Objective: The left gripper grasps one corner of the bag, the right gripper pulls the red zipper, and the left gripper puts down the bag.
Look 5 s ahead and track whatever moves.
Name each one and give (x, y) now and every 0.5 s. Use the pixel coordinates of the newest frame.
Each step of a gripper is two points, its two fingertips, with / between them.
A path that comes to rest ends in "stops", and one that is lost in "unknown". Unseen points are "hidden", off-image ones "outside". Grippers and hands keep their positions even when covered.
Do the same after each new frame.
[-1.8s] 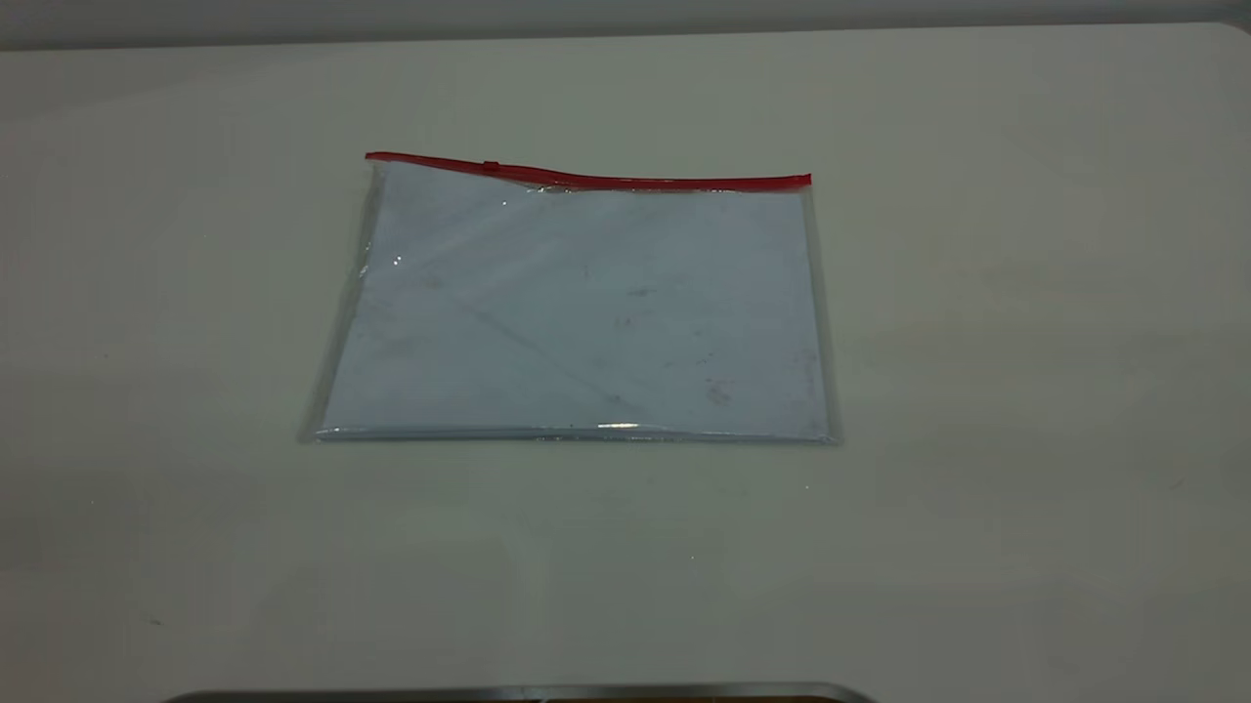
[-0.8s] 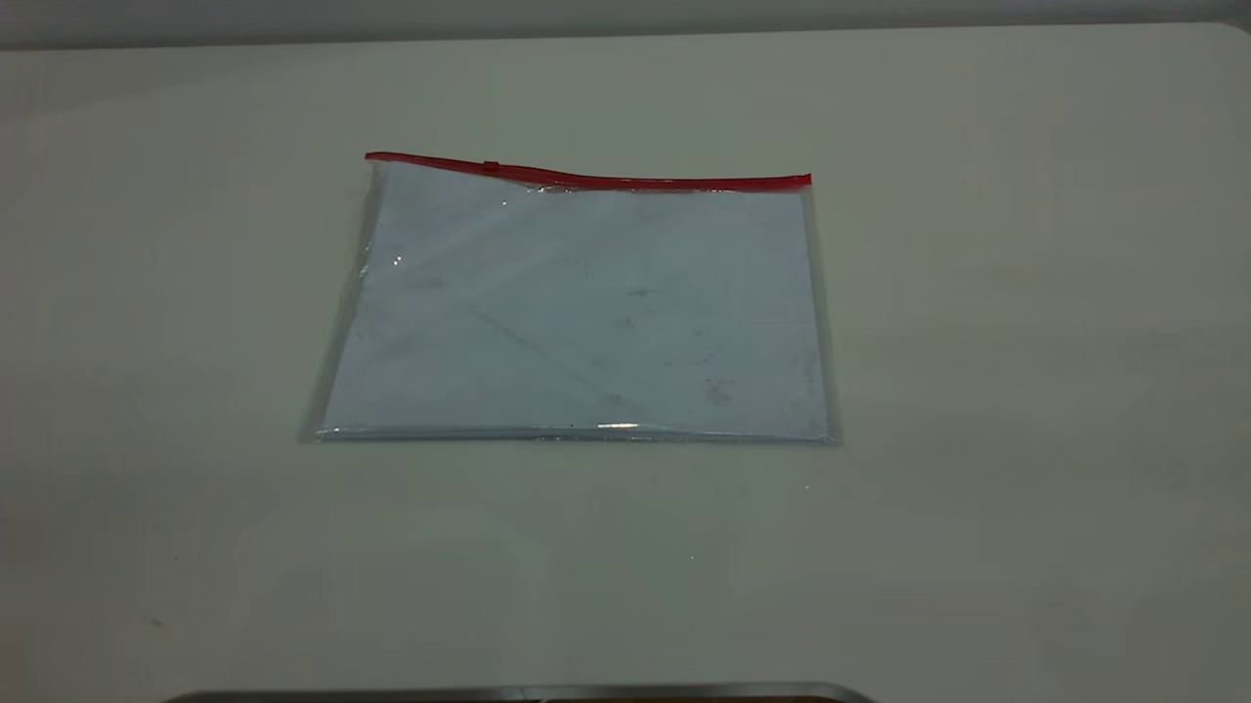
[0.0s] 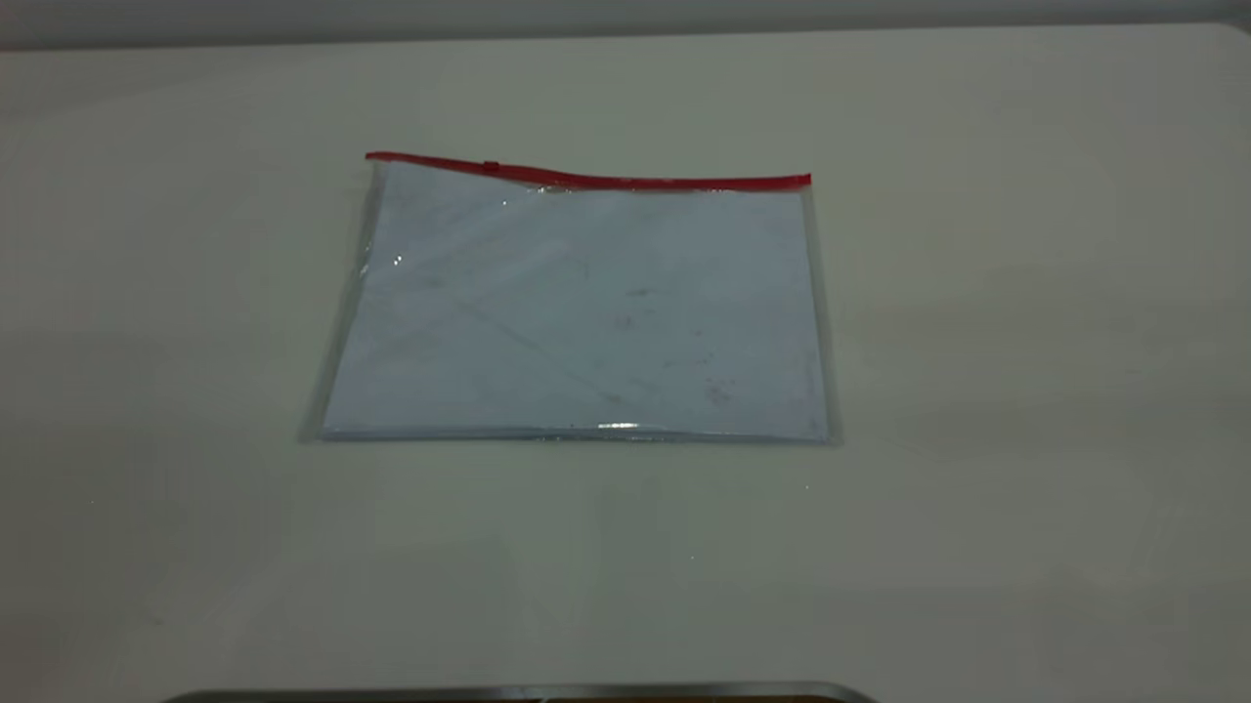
clear plastic bag with red zipper: (581, 305) (581, 305) (581, 305) (581, 305) (581, 305) (581, 305) (590, 296) (607, 285) (629, 275) (628, 265) (628, 262)
robot's left gripper: outside outside outside (151, 84)/(211, 74) (304, 196)/(346, 183) (399, 224)/(436, 218) (431, 199)/(434, 201) (502, 148)/(503, 153) (517, 122)/(517, 127) (518, 105)/(518, 110) (517, 102)/(518, 108)
robot's right gripper: outside outside outside (775, 36)/(829, 37) (752, 16)/(804, 21) (752, 18)/(804, 23) (652, 66)/(692, 57) (559, 56)/(592, 40) (561, 88)/(592, 70) (602, 78)/(633, 58) (589, 99)/(615, 84)

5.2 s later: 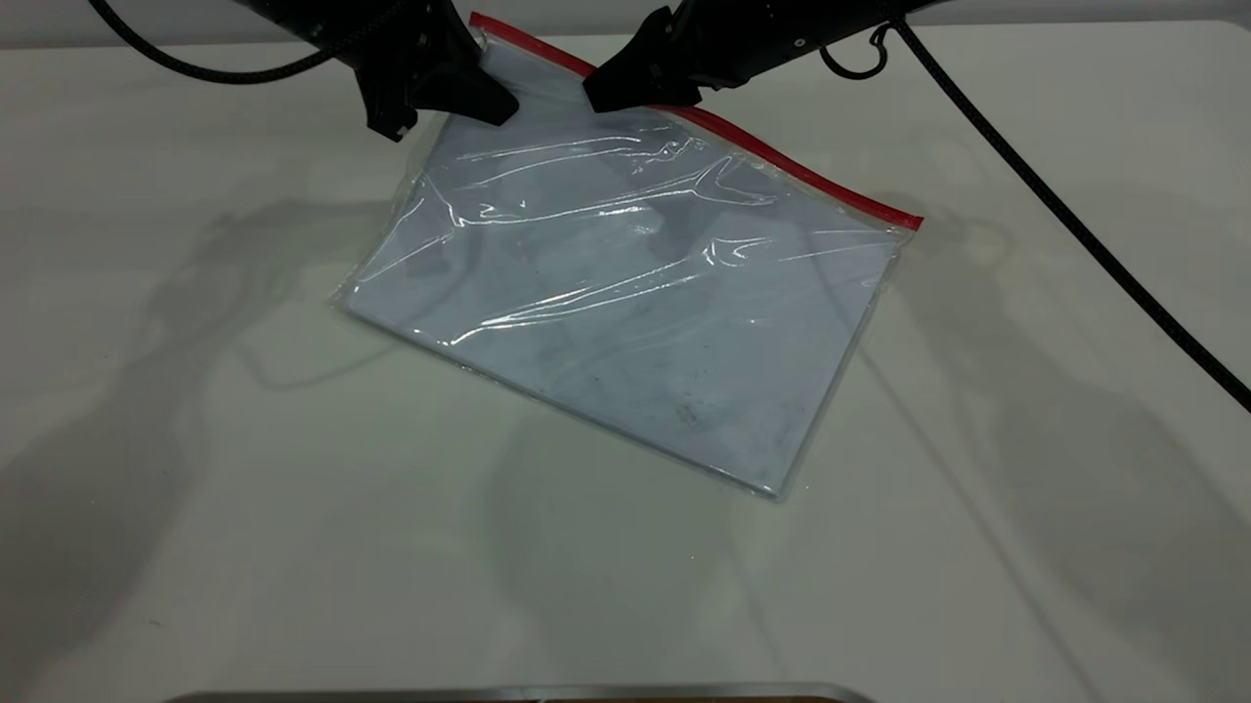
clear plastic bag with red zipper: (628, 262) (628, 262) (625, 256) (601, 231) (564, 197) (527, 163) (554, 192) (594, 255) stops
robot's left gripper: (517, 102)/(518, 108) (517, 102)/(518, 108) (521, 99)/(522, 105) (509, 47)/(510, 52) (480, 4)/(482, 8) outside (493, 37)/(500, 42) outside outside stops
robot's right gripper: (587, 95)/(609, 83) (588, 89)/(599, 83) (605, 85)/(607, 83) (624, 67)/(625, 66) (660, 109)/(662, 107) (800, 175)/(802, 174) (790, 1)/outside outside outside stops

